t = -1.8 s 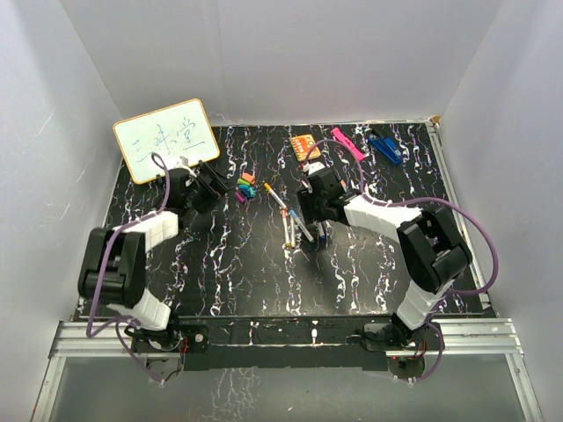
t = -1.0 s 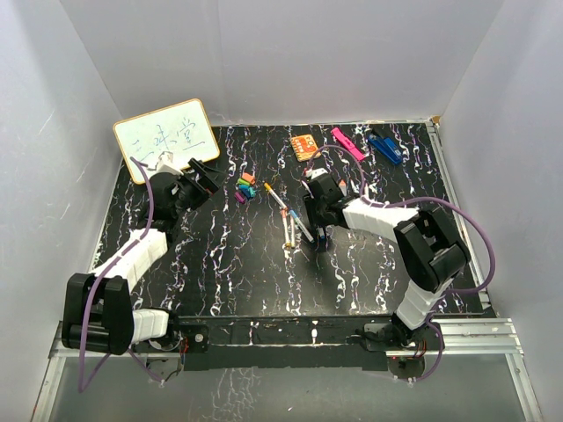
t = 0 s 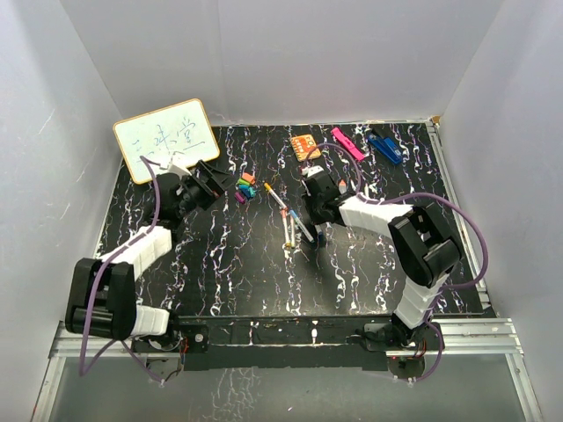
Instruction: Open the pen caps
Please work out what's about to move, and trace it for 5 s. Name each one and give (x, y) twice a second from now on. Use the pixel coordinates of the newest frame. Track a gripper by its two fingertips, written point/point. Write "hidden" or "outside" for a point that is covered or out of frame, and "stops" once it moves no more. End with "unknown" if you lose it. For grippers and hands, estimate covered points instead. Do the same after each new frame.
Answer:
white pen with green cap: (317, 221) (297, 207) (288, 200) hidden hidden hidden hidden hidden (309, 213) (308, 201) (305, 201)
green pen cap: hidden (281, 190) (279, 189) hidden hidden hidden hidden hidden (249, 161) (244, 184) (225, 196)
robot's left gripper: (224, 190)/(238, 177) (262, 194)/(275, 182) (273, 193)/(285, 183) (279, 192)/(285, 186) (282, 188)/(283, 187) (284, 190)/(286, 188) (286, 189)/(287, 188) (283, 187)/(284, 186) (252, 160)/(254, 159) (243, 181)/(245, 179) (223, 195)/(225, 193)
robot's right gripper: (313, 218)/(316, 217) (294, 201)/(297, 199) (284, 206)/(287, 204) (282, 206)/(285, 204) (281, 205)/(284, 204) (274, 204)/(286, 197) (274, 204)/(284, 198) (278, 201)/(282, 199) (303, 224)/(306, 222) (306, 197)/(310, 196) (300, 193)/(303, 191)

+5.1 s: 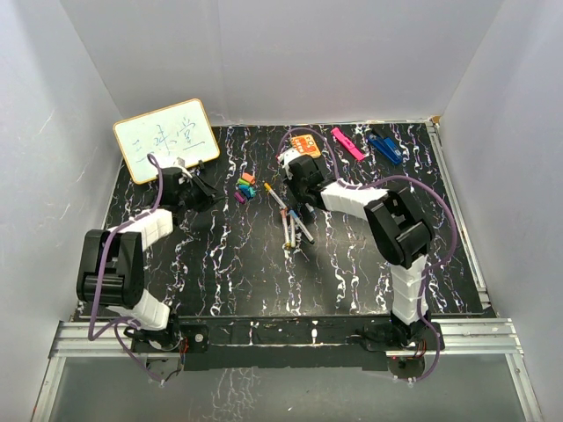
green pen cap: (220, 199) (223, 208) (226, 207) (231, 198) (235, 192) (235, 192) (235, 192) (235, 192) hidden hidden hidden
white pen with light blue cap: (302, 226) (302, 226) (302, 226) (302, 226) (302, 226) (302, 226) (302, 226) (303, 221) (303, 213) (300, 211) (298, 211)
light blue pen cap: (293, 215) (293, 215) (293, 215) (293, 215) (293, 215) hidden hidden (295, 209) (295, 202) (292, 200) (290, 200)
robot's left gripper: (223, 196)/(225, 195) (225, 204)/(226, 202) (226, 201)/(228, 198) (227, 197)/(232, 191) (219, 200)/(232, 183) (213, 182)/(226, 167) (212, 186)/(225, 170) (228, 194)/(241, 179) (265, 201)/(280, 188) (281, 201)/(295, 190) (289, 198)/(298, 191)
robot's right gripper: (299, 194)/(302, 192) (298, 196)/(301, 194) (293, 194)/(307, 186) (296, 200)/(313, 192) (296, 227)/(312, 219) (299, 230)/(313, 223) (300, 226)/(308, 222) (301, 222)/(304, 221) (301, 207)/(303, 205) (297, 210)/(300, 208) (293, 208)/(296, 206)

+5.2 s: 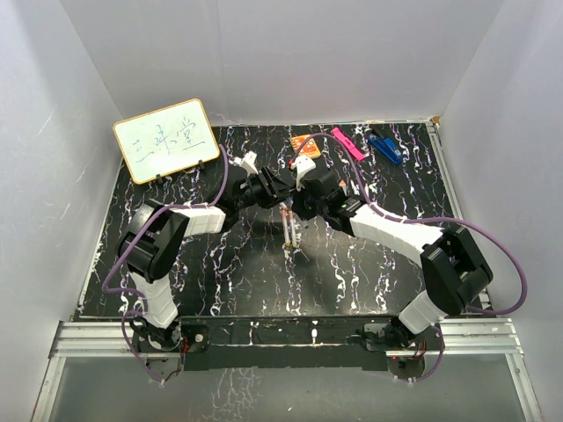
white pen with light blue cap: (297, 211) (297, 211) (297, 210) (297, 209) (297, 207) (302, 206) (321, 223) (316, 220) (307, 214) (301, 210) (299, 209)
light blue pen cap: (289, 200) (289, 200) hidden hidden hidden (293, 193) (244, 162) (244, 173) (229, 185) (220, 194) (221, 202)
robot's left gripper: (291, 195)/(297, 190) (294, 192)/(295, 190) (296, 193)/(297, 192) (296, 192)/(298, 191) (295, 192)/(296, 190) (295, 184)/(296, 183) (245, 156)/(247, 154) (245, 168)/(246, 166) (225, 183)/(227, 181) (220, 189)/(222, 187) (221, 197)/(223, 195)
robot's right gripper: (293, 208)/(296, 206) (293, 208)/(295, 206) (287, 210)/(300, 203) (288, 208)/(296, 203) (291, 208)/(294, 206) (293, 203)/(296, 201) (311, 226)/(314, 225) (312, 219)/(315, 218) (300, 210)/(304, 208) (296, 206)/(299, 204) (292, 204)/(295, 202)

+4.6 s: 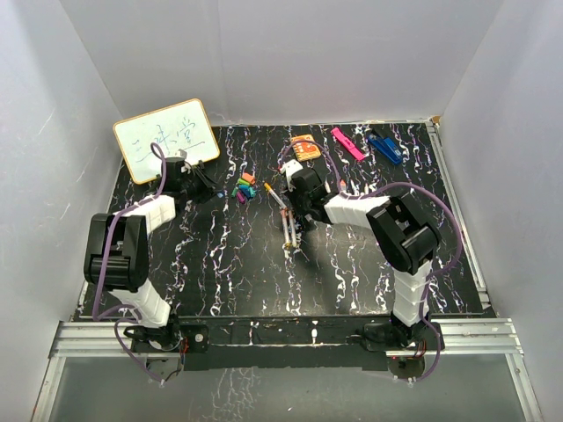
light blue pen cap: (220, 195) (221, 203) (222, 204) (227, 202) (234, 202) stops
white pen with yellow cap: (275, 196) (275, 196) (275, 196) (275, 196) (275, 196) (275, 196) (275, 195) (275, 186) (274, 179) (274, 192) (274, 192)
yellow pen cap: (267, 186) (267, 186) (267, 186) (267, 186) (267, 186) (267, 186) (267, 185) (266, 175) (265, 167) (264, 180) (263, 179)
robot's left gripper: (220, 190)/(222, 188) (221, 198)/(223, 196) (222, 200)/(225, 198) (222, 198)/(227, 193) (206, 196)/(223, 178) (202, 181)/(218, 164) (202, 180)/(217, 163) (206, 183)/(220, 167) (228, 192)/(242, 176) (252, 186)/(267, 171) (262, 182)/(273, 172)
robot's right gripper: (296, 206)/(299, 204) (292, 203)/(295, 201) (290, 204)/(301, 198) (284, 195)/(298, 187) (275, 197)/(289, 188) (271, 202)/(284, 194) (274, 199)/(279, 196) (275, 196)/(277, 194) (274, 179)/(276, 178) (274, 192)/(276, 191) (271, 192)/(273, 190)

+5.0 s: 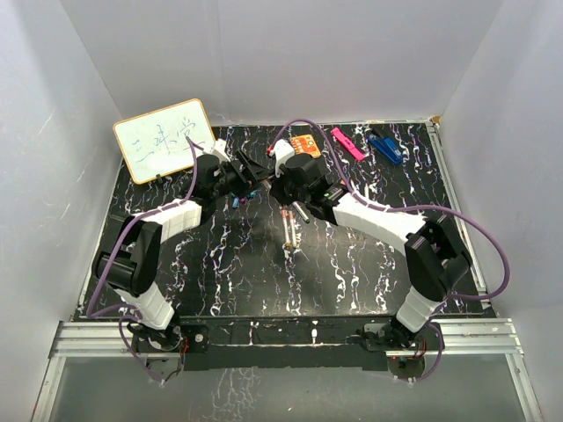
white pen with yellow cap: (274, 192) (274, 192) (274, 192) hidden hidden (306, 216) (299, 208) (290, 203) stops
yellow pen cap: (263, 179) hidden hidden hidden hidden (246, 156) (228, 180) (221, 194) (220, 202) (222, 206) (230, 196)
robot's left gripper: (262, 183)/(273, 172) (269, 177)/(272, 174) (271, 175)/(273, 174) (280, 181)/(281, 179) (278, 180)/(280, 178) (250, 149)/(252, 147) (231, 176)/(233, 174) (223, 191)/(225, 189) (222, 199)/(224, 197) (222, 203)/(225, 200) (216, 204)/(227, 194)
robot's right gripper: (271, 191)/(274, 190) (272, 194)/(274, 192) (268, 196)/(279, 189) (270, 195)/(278, 191) (274, 194)/(278, 192) (300, 221)/(304, 219) (298, 203)/(302, 201) (286, 194)/(289, 192) (284, 197)/(287, 195) stops

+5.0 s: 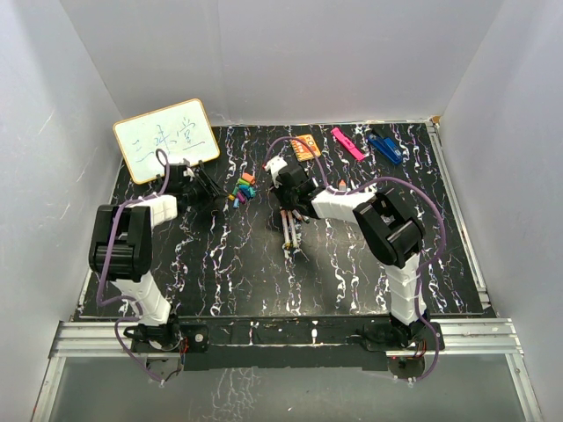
white pen with pinkish cap: (293, 229) (293, 229) (293, 229) (293, 229) (293, 229) (293, 229) (295, 229) (299, 227) (294, 213) (291, 207) (289, 207)
robot's left gripper: (216, 204)/(227, 194) (202, 181)/(219, 164) (205, 180)/(221, 163) (208, 188)/(224, 171) (209, 188)/(224, 171) (209, 188)/(224, 171) (211, 188)/(226, 171) (229, 193)/(245, 178) (255, 207)/(273, 194) (272, 199)/(288, 188) (283, 199)/(291, 193)
robot's right gripper: (283, 201)/(286, 198) (280, 198)/(290, 191) (285, 199)/(305, 191) (287, 230)/(302, 224) (292, 231)/(302, 227) (291, 233)/(301, 230) (292, 230)/(296, 229) (296, 229)/(300, 228) (295, 211)/(299, 209) (290, 212)/(294, 211) (288, 213)/(291, 211)

